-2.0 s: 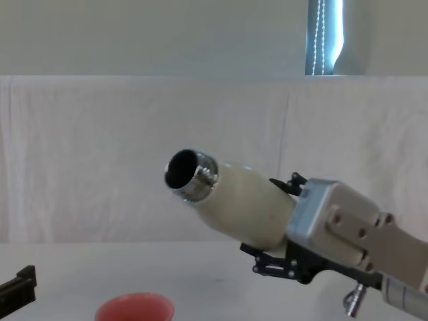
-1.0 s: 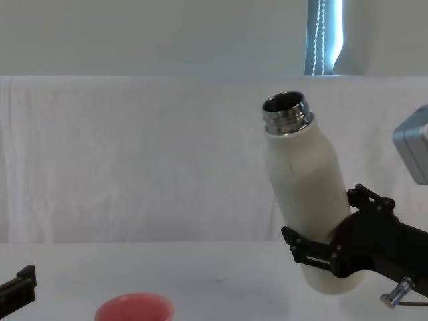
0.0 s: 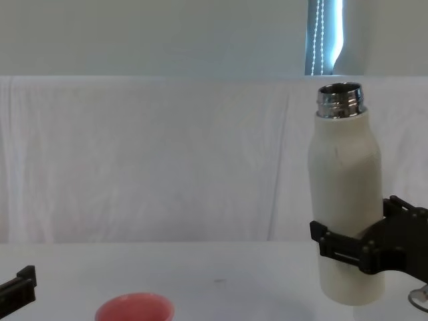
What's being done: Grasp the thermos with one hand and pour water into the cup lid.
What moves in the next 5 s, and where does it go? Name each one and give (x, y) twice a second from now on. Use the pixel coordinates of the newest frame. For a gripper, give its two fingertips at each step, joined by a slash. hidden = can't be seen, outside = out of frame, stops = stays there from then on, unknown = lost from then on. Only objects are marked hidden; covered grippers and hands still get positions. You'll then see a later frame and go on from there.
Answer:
white thermos with steel neck: (346, 197) (355, 199) (357, 199) (364, 205) (365, 217) (352, 223) (354, 229) (356, 235) (362, 237) (365, 240) (361, 243)
robot's right gripper: (312, 221)/(359, 197) (318, 219)/(364, 203) (319, 216)/(363, 206) (325, 221)/(369, 212) (329, 236)/(373, 220) (317, 239)/(361, 223) (314, 238)/(358, 227) (321, 244)/(364, 234) (328, 244)/(373, 235) (331, 245)/(375, 238) (327, 249)/(371, 241)

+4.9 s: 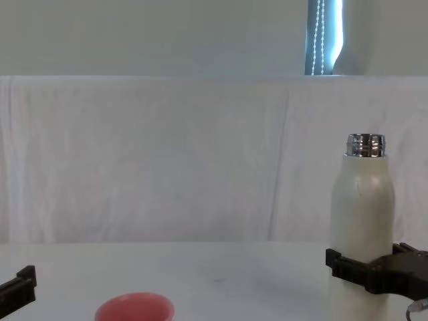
robot's right gripper: (327, 249)/(371, 241) (325, 249)/(369, 241) (324, 249)/(371, 241) (324, 249)/(371, 241) (329, 254)/(375, 246) (337, 264)/(384, 255) (351, 267)/(398, 258) (383, 264)/outside (409, 239)/outside (396, 251)/outside (362, 257)/(417, 251)

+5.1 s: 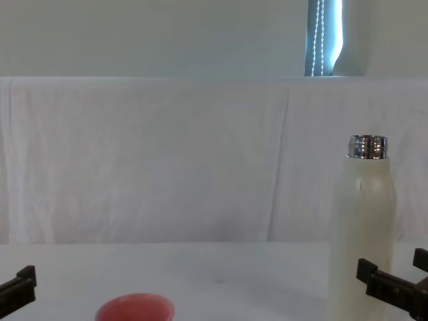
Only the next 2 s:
robot's right gripper: (359, 258)/(414, 251) (350, 266)/(404, 255) stops

